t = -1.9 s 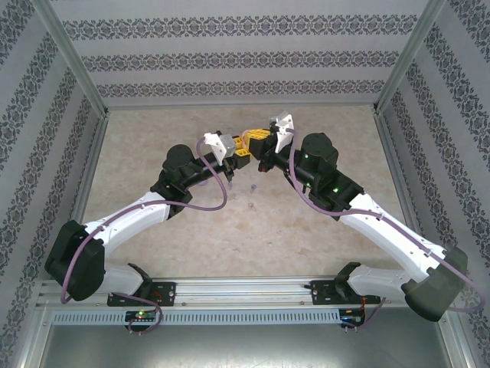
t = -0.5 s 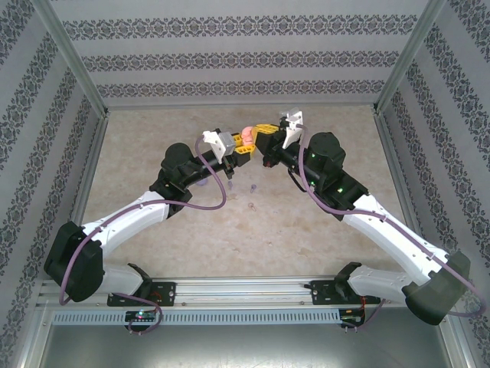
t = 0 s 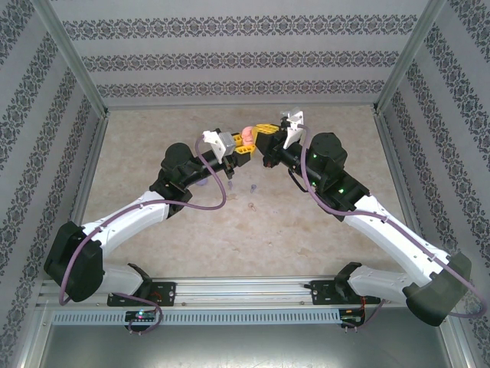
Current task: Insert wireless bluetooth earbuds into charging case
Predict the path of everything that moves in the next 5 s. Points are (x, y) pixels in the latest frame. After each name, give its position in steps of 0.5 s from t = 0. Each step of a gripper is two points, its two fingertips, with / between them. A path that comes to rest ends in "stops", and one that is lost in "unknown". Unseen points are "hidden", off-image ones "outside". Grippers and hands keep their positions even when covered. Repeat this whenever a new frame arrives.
robot's right gripper: (254, 128)/(256, 127) (253, 128)/(254, 127) (252, 128)/(253, 128) (251, 130)/(252, 129) (253, 134)/(254, 133) (251, 135)/(252, 135) (253, 139)/(254, 138) (252, 139)/(254, 138) (248, 144)/(256, 138) (240, 146)/(257, 135) (249, 147)/(268, 138)

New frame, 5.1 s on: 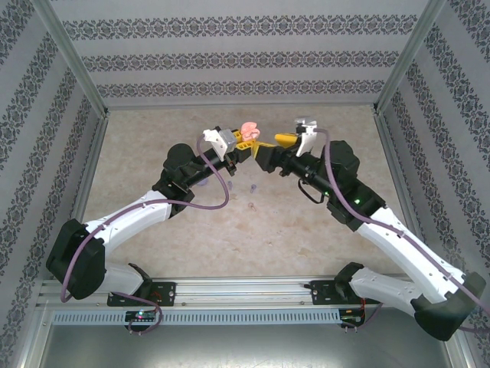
pink charging case: (250, 131) (250, 132) (252, 133) (251, 135) (242, 136) (224, 136) (211, 136) (210, 136) (209, 136) (211, 136) (215, 137)
pink earbud: (254, 133) (255, 134) (257, 135) (256, 137) (247, 138) (230, 138) (216, 137) (216, 137) (215, 137) (216, 137) (220, 138)
robot's left gripper: (252, 135)/(255, 139) (253, 136)/(256, 140) (255, 138)/(258, 142) (256, 139)/(258, 143) (236, 140)/(239, 143) (217, 139)/(221, 143) stops
robot's right gripper: (255, 144)/(274, 136) (273, 135)/(273, 135) (259, 139)/(260, 138) (251, 141)/(251, 141) (269, 164)/(279, 163) (254, 202)/(267, 198) (247, 205)/(257, 200) (246, 206)/(254, 201) (246, 206)/(253, 202) (248, 205)/(253, 202) (247, 195)/(251, 193)

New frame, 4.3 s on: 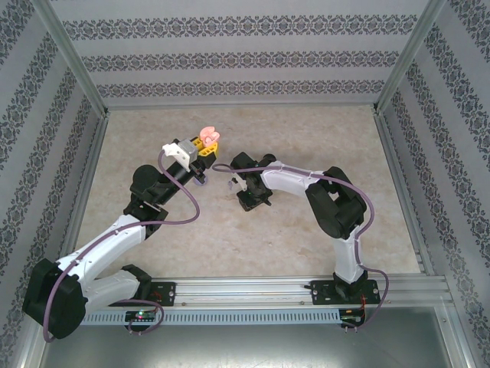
pink charging case: (209, 136) (213, 137) (217, 137) (223, 138) (233, 137) (235, 136) (235, 136) (234, 136) (235, 137) (242, 143) (247, 147)
pink earbud: (214, 136) (218, 138) (222, 139) (227, 139) (238, 139) hidden hidden hidden (240, 139) (246, 145) hidden
robot's left gripper: (213, 139)/(217, 142) (214, 139)/(218, 143) (217, 140)/(220, 143) (226, 141)/(229, 145) (237, 140)/(240, 144) (238, 141)/(241, 145) (239, 141)/(241, 145) (238, 141)/(241, 145) (238, 141)/(241, 145) (245, 148)/(247, 153) (249, 150)/(251, 154)
robot's right gripper: (247, 206)/(253, 202) (248, 204)/(252, 202) (247, 171)/(251, 169) (257, 119)/(262, 117) (245, 121)/(250, 118) (237, 129)/(242, 126) (234, 131)/(239, 128) (232, 132)/(239, 129) (237, 122)/(254, 117) (232, 107)/(233, 107) (248, 137)/(248, 137)

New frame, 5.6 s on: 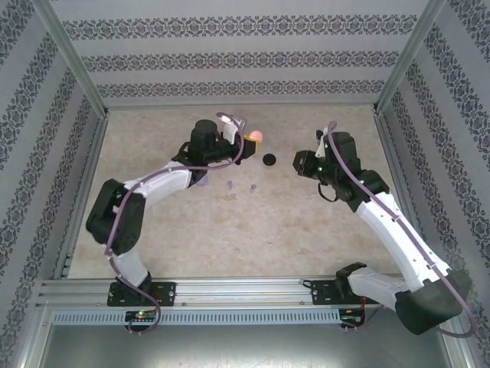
pink charging case: (255, 137) hidden hidden (255, 159) (256, 160) (256, 160) (256, 160) (256, 160) hidden hidden hidden
robot's left gripper: (256, 140)/(259, 142) (254, 143)/(257, 142) (254, 153)/(256, 152) (256, 158)/(259, 157) (253, 162)/(261, 158) (241, 156)/(252, 154) (215, 127)/(227, 126) (175, 133)/(197, 129) (149, 135)/(174, 126) (134, 138)/(158, 124) (130, 143)/(153, 127)
robot's right gripper: (295, 157)/(299, 158) (298, 175)/(304, 177) (294, 174)/(301, 176) (289, 175)/(297, 177) (287, 173)/(297, 175) (285, 172)/(299, 175) (271, 170)/(289, 172) (239, 164)/(261, 160) (209, 148)/(236, 139) (190, 139)/(216, 129) (187, 157)/(208, 149)

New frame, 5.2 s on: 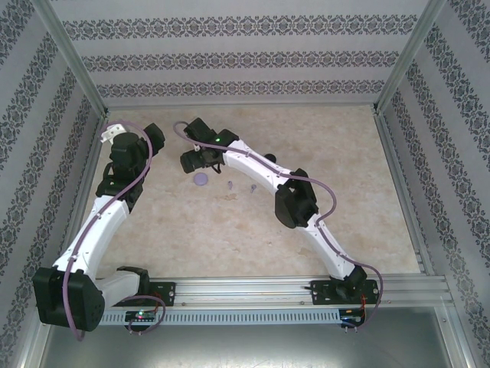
purple charging case: (201, 179) (201, 179) (201, 179) hidden hidden hidden hidden hidden hidden hidden (265, 203)
robot's left gripper: (129, 144)/(152, 128) (128, 146)/(150, 129) (130, 148)/(151, 130) (131, 148)/(152, 130) (132, 146)/(154, 128) (141, 146)/(162, 130) (167, 154)/(187, 139) (180, 161)/(201, 148) (183, 163)/(204, 150) (186, 162)/(207, 150) (196, 169)/(214, 161)
robot's right gripper: (188, 164)/(209, 156) (189, 179)/(209, 173) (190, 180)/(207, 174) (194, 180)/(205, 175) (196, 186)/(206, 181) (213, 190)/(225, 186) (253, 208)/(266, 206) (260, 216)/(273, 216) (258, 217)/(277, 218) (259, 217)/(272, 220) (263, 195)/(274, 201)

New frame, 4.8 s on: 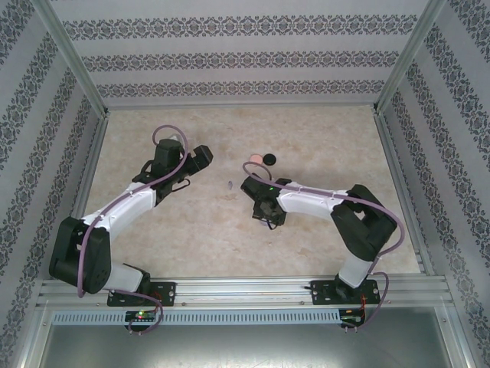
purple charging case: (266, 219) (264, 179) (258, 163) (255, 161) (254, 160) (254, 160) (253, 157) (248, 150) (249, 151) stops
robot's left gripper: (189, 164)/(209, 153) (214, 166)/(228, 163) (239, 167)/(248, 168) (248, 165)/(256, 166) (251, 162)/(256, 162) (254, 161)/(256, 161) (250, 159)/(252, 159) stops
robot's right gripper: (261, 214)/(273, 217) (264, 164)/(272, 172) (256, 154)/(262, 164) (251, 153)/(257, 163) (250, 152)/(257, 162) (249, 150)/(257, 163) (265, 137)/(278, 154) (262, 159)/(277, 158) (253, 159)/(265, 155) (262, 157)/(273, 155) (263, 155)/(274, 153)

